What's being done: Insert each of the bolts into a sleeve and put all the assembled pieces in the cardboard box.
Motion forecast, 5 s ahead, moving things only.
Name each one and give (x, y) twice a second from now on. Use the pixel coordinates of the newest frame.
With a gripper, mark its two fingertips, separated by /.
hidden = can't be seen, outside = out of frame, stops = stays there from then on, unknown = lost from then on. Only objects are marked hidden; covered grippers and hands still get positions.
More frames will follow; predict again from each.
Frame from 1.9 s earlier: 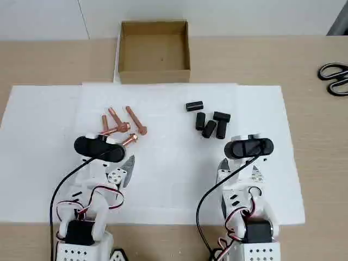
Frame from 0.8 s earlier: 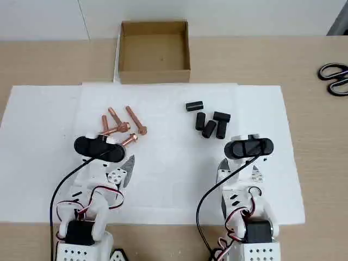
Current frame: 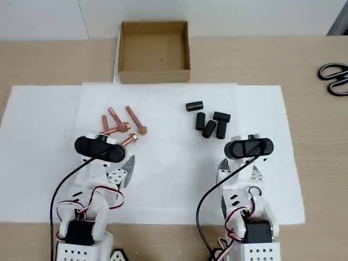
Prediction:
left gripper: (134, 155)/(126, 154) (134, 157)/(125, 155) (112, 157)/(100, 155) (96, 149)/(76, 146) (99, 145)/(74, 139) (104, 144)/(78, 138) stops
right gripper: (235, 156)/(227, 158) (235, 156)/(227, 158) (238, 154)/(229, 156) (254, 145)/(243, 148) (283, 124)/(266, 126) (268, 120)/(250, 123) (241, 123)/(223, 126) (228, 126)/(209, 129) (228, 128)/(211, 131) (231, 129)/(217, 131) (232, 130)/(221, 132)

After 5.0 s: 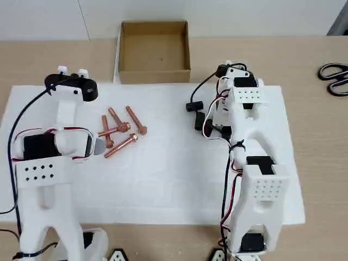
left gripper: (105, 145)/(79, 139) (105, 139)/(79, 135) (107, 128)/(83, 125) (109, 146)/(89, 135) (122, 143)/(102, 131) (128, 140)/(109, 128) (127, 136)/(116, 129) (129, 131)/(122, 125) (132, 128)/(124, 124) (134, 129)/(126, 124) (136, 129)/(127, 124)

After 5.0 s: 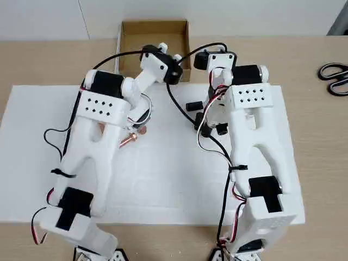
copper bolt: (121, 145) (122, 145) (122, 145) (118, 156) (133, 161) (132, 161) (131, 161) (130, 161) (131, 163) (133, 145) (120, 114)
copper bolt: hidden hidden (116, 139) (118, 143) (122, 158) (122, 158) (122, 158) (122, 158) hidden hidden hidden
left gripper: (136, 129)/(127, 124) (132, 136)/(121, 131) (128, 143)/(115, 138) (129, 145)/(114, 139) (129, 147)/(116, 141) (134, 154)/(122, 147) (139, 157)/(127, 150) (141, 162)/(129, 154) (139, 160)/(132, 155) (138, 145)/(131, 141) (125, 114)/(117, 112)
right gripper: (227, 125)/(216, 127) (227, 125)/(216, 127) (227, 125)/(216, 127) (227, 125)/(216, 127) (227, 125)/(216, 127) (227, 125)/(216, 128) (227, 126)/(216, 128) (227, 126)/(216, 128) (227, 126)/(216, 128) (227, 126)/(216, 128) (245, 117)/(232, 121)

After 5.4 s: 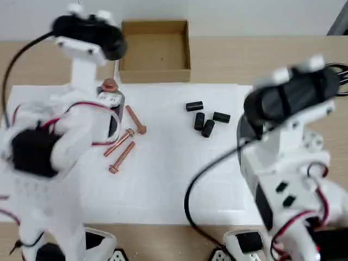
copper bolt: (110, 89) (100, 102) (126, 107) (161, 109) (162, 112) (166, 120) (168, 125) (169, 131) (168, 137) (167, 141) (170, 144)
black sleeve: hidden (243, 144) (217, 146) (185, 149) (183, 152) (182, 154) (181, 156) (180, 157) (179, 157) (177, 155) (176, 151)
left gripper: (115, 90)/(105, 90) (107, 101)/(96, 102) (133, 105)/(122, 106) (167, 108)/(157, 108) (169, 111)/(158, 110) (172, 120)/(162, 118) (175, 125)/(165, 124) (175, 131)/(165, 129) (175, 138)/(164, 136) (175, 142)/(164, 140) (177, 148)/(164, 144)
right gripper: (260, 110)/(244, 115) (251, 136)/(236, 140) (224, 143)/(209, 147) (192, 145)/(177, 151) (190, 147)/(176, 153) (189, 150)/(174, 157) (187, 152)/(174, 160) (186, 152)/(173, 160) (185, 152)/(172, 160) (182, 150)/(171, 158) (181, 146)/(170, 155)

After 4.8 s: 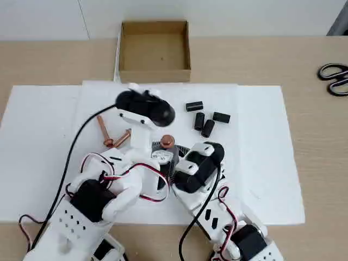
copper bolt: (167, 144) (173, 145) (176, 148) hidden hidden hidden hidden hidden hidden (180, 61) (180, 61)
black sleeve: (175, 152) (176, 150) (177, 151) hidden hidden hidden hidden hidden hidden (180, 63) (180, 63)
left gripper: (175, 146)/(164, 143) (182, 151)/(164, 146) (177, 158)/(153, 147) (132, 147)/(85, 146) (126, 148)/(76, 147) (119, 148)/(67, 148) (114, 148)/(60, 148) (114, 148)/(60, 148) (114, 148)/(60, 148) (115, 148)/(61, 149) (116, 151)/(64, 151)
right gripper: (181, 146)/(170, 156) (182, 145)/(171, 154) (184, 145)/(171, 153) (222, 141)/(210, 146) (207, 105)/(195, 110) (192, 69)/(181, 73) (179, 40)/(168, 44) (179, 42)/(165, 47) (184, 45)/(167, 50) (202, 57)/(186, 63) (212, 93)/(194, 98)

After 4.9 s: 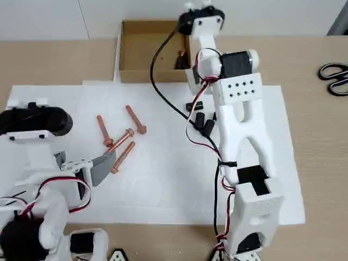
copper bolt: (122, 158) (122, 158) (122, 158) (122, 158) (122, 158) (122, 158) (121, 158) (115, 159) hidden (115, 159) (115, 159)
black sleeve: (208, 128) (208, 128) (207, 128) (203, 126) (204, 126) (205, 126) (205, 126) (205, 125) (209, 112) stops
black sleeve: (200, 121) (200, 121) (198, 121) (179, 116) (179, 116) (179, 116) (179, 118) (176, 122) stops
black sleeve: (195, 106) (195, 106) (195, 106) hidden hidden hidden (194, 108) (191, 113) stops
black sleeve: (222, 117) (222, 117) hidden hidden hidden hidden hidden hidden (217, 126) stops
left gripper: (116, 151)/(64, 151) (115, 151)/(64, 152) (116, 151)/(64, 152) (116, 151)/(64, 152) (116, 151)/(64, 152) (116, 151)/(64, 152) (116, 150)/(64, 150) (118, 145)/(69, 144) (134, 146)/(93, 143) (156, 156)/(118, 147) (156, 156)/(118, 148)
right gripper: (210, 87)/(192, 92) (219, 115)/(202, 120) (213, 125)/(195, 128) (208, 126)/(190, 129) (209, 125)/(194, 128) (210, 124)/(198, 126) (211, 124)/(200, 126) (211, 122)/(199, 124) (215, 110)/(203, 113) stops

